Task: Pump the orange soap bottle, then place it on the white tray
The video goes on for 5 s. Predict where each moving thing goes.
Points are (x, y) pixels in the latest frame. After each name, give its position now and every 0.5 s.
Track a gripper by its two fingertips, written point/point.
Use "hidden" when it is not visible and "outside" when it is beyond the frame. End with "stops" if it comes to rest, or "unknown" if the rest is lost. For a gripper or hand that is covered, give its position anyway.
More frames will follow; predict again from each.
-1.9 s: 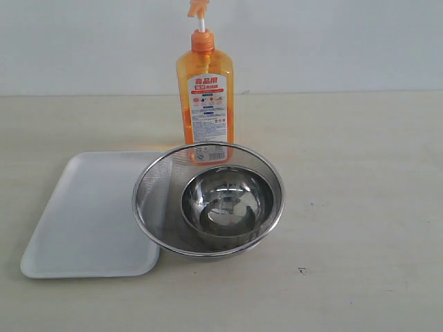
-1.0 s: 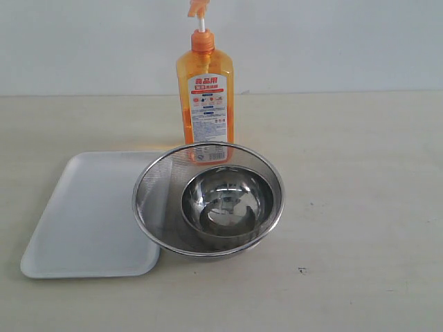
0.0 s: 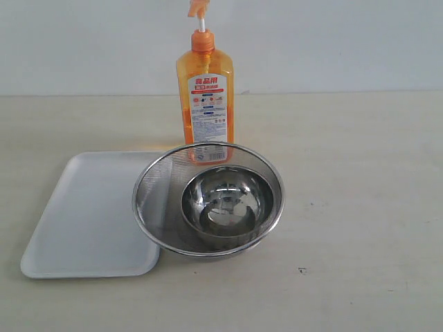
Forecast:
robot's left gripper: outside outside outside outside outside outside/(2, 75) (33, 79)/(36, 80) (86, 84)/(88, 86) (103, 74)/(105, 75) (130, 78)/(131, 79) (147, 69)/(148, 71)
robot's right gripper: outside outside outside outside outside outside outside (406, 48)/(406, 48) (372, 64)/(372, 64) (344, 76)/(344, 76) (321, 79)/(321, 79)

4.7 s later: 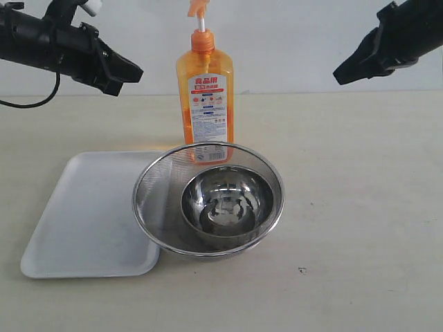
robot's left gripper: (140, 72)/(141, 73) (151, 77)/(153, 78) (158, 74)/(159, 76) (165, 78)/(166, 80) (165, 77)/(166, 78) (166, 75)/(167, 76) (166, 75)/(167, 76) (168, 77)/(169, 78) (175, 72)/(176, 73) (176, 71)/(177, 72) (185, 73)/(186, 75)
robot's right gripper: (338, 77)/(338, 77) (313, 78)/(313, 78) (292, 67)/(292, 67) (255, 72)/(255, 72) (252, 75)/(261, 64) (242, 87)/(263, 72) (240, 102)/(251, 82) (233, 93)/(242, 65) (229, 89)/(240, 57) (211, 105)/(221, 72) (209, 102)/(222, 70)

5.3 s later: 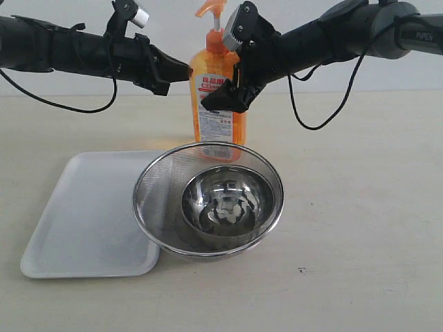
orange soap pump bottle: (218, 96) (219, 97) (218, 97) (218, 98) (218, 98) (217, 98) (215, 98) (215, 98) (215, 98) (230, 94) (240, 83)
robot's left gripper: (195, 71)/(196, 72) (197, 73)/(198, 74) (196, 73)/(198, 74) (196, 73)/(197, 74) (196, 73)/(197, 74) (193, 72)/(194, 73) (175, 64)/(177, 65) (153, 70)/(155, 71) (112, 66)/(114, 67) (88, 60)/(90, 61) (86, 84)/(88, 85)
robot's right gripper: (203, 105)/(215, 74) (202, 107)/(215, 77) (203, 105)/(214, 79) (202, 105)/(214, 79) (203, 104)/(215, 79) (202, 104)/(215, 79) (202, 104)/(214, 79) (201, 103)/(214, 79) (201, 103)/(214, 79) (221, 96)/(235, 74) (226, 81)/(239, 57)

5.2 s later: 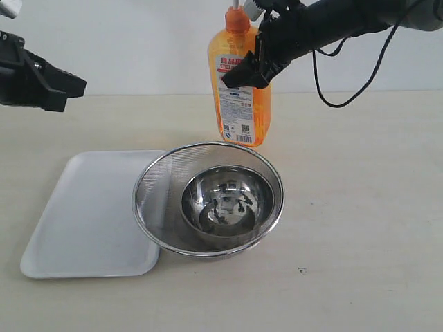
orange soap pump bottle: (239, 78) (243, 67) (269, 61) (286, 48) (303, 46) (319, 48) (340, 47) (361, 52) (373, 68) (377, 86) (372, 100)
robot's left gripper: (80, 85)/(82, 86) (64, 87)/(66, 89) (54, 92)/(56, 93) (37, 95)/(40, 96) (15, 101)/(18, 102) (13, 103)/(16, 104) (3, 101)/(6, 102) outside outside outside outside
robot's right gripper: (225, 78)/(239, 53) (228, 68)/(241, 42) (253, 61)/(269, 38) (269, 45)/(286, 21) (282, 36)/(301, 15) (298, 41)/(321, 18) (316, 40)/(346, 16) (335, 31)/(373, 8) (349, 40)/(394, 25) (349, 56)/(394, 44) (341, 74)/(383, 56)

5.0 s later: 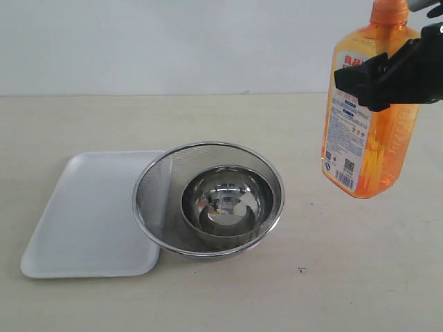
orange soap pump bottle: (372, 100) (366, 115) (356, 130) (341, 133) (333, 138) (324, 141) (315, 143) (311, 145) stops
robot's right gripper: (341, 74)/(383, 56) (334, 93)/(374, 77) (323, 112)/(359, 95) (310, 116)/(344, 99) (308, 122)/(339, 101) (277, 145)/(303, 111) (282, 142)/(309, 108) stops

